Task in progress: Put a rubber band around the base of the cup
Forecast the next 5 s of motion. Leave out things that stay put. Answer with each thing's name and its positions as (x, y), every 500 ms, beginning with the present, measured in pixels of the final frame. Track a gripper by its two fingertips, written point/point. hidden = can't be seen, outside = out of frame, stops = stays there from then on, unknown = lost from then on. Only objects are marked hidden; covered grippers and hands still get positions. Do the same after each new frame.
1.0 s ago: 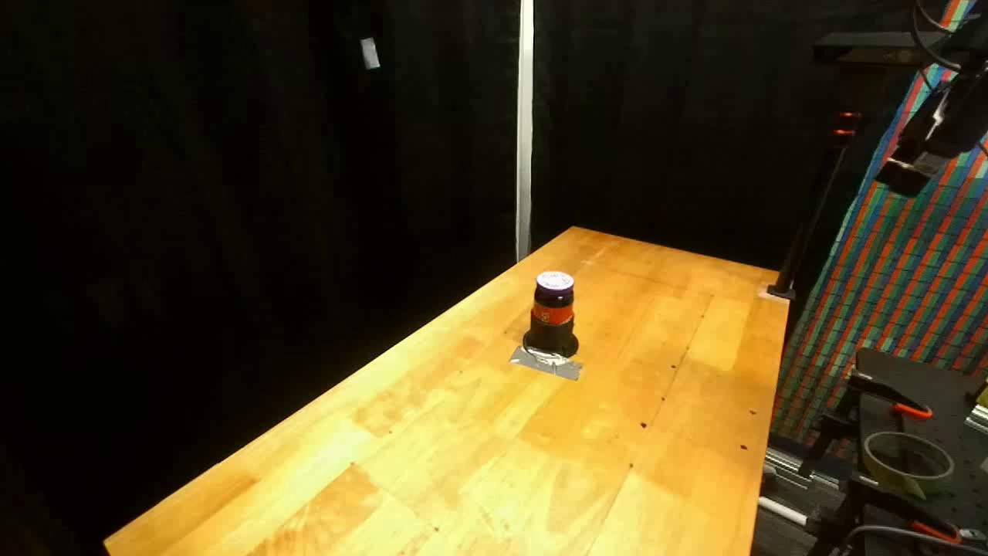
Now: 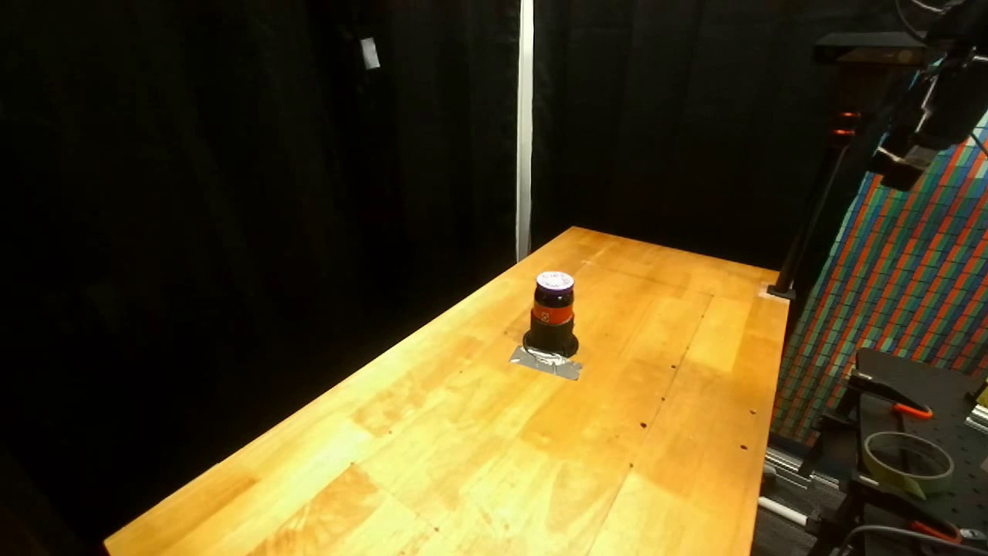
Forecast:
rubber band: (892, 159) (797, 161) (656, 173) (569, 214) (544, 249) (541, 272) (548, 278) (551, 280) (546, 282) stops
gripper: (872, 171)/(887, 186) (794, 167)/(796, 189) (662, 177)/(640, 198) (573, 206)/(543, 225) (553, 245)/(523, 265) (557, 272)/(526, 292) (567, 279)/(536, 298) (570, 286)/(539, 305) (562, 283)/(530, 302) stops

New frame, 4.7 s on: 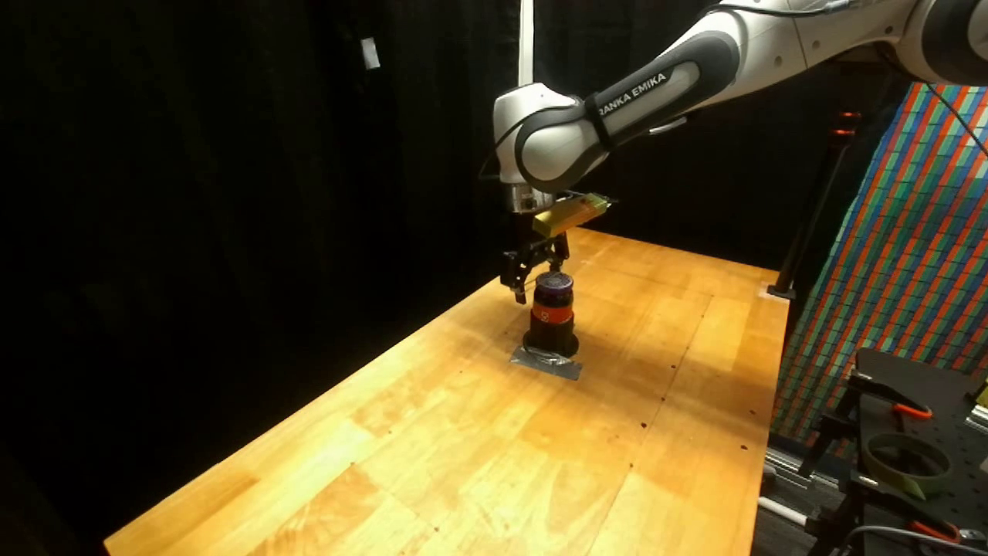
rubber band: (539, 284) (550, 290) (562, 293) (572, 297) (563, 298) (561, 298) (558, 300) stops
gripper: (555, 283)/(524, 301) (566, 291)/(535, 311) (581, 282)/(548, 300) (600, 296)/(566, 311) (590, 303)/(567, 310) (584, 300)/(582, 301) (582, 283)/(580, 285) (578, 317)/(576, 319) (566, 303)/(565, 305) stops

